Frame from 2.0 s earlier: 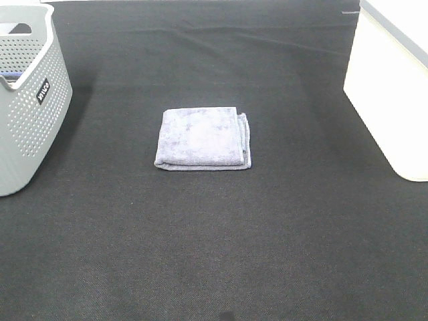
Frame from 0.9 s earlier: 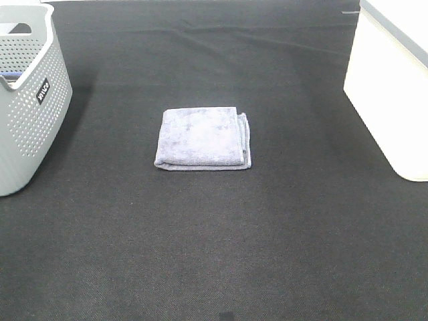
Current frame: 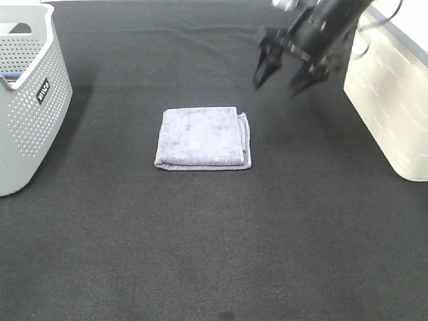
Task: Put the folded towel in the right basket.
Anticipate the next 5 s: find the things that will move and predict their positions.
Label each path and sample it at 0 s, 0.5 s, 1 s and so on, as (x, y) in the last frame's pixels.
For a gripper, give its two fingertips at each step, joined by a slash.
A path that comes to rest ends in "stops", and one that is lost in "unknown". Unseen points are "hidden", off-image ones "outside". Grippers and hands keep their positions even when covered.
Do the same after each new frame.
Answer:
folded lavender towel: (203, 138) (203, 138) (203, 138) (204, 138) (220, 114) (291, 37) (407, 3) hidden hidden hidden hidden
black robot gripper: (256, 88)/(292, 96) (239, 124)/(270, 133) (228, 130)/(256, 140) (227, 133)/(244, 137) (238, 106)/(245, 103) (269, 13)/(274, 11) outside outside outside outside outside

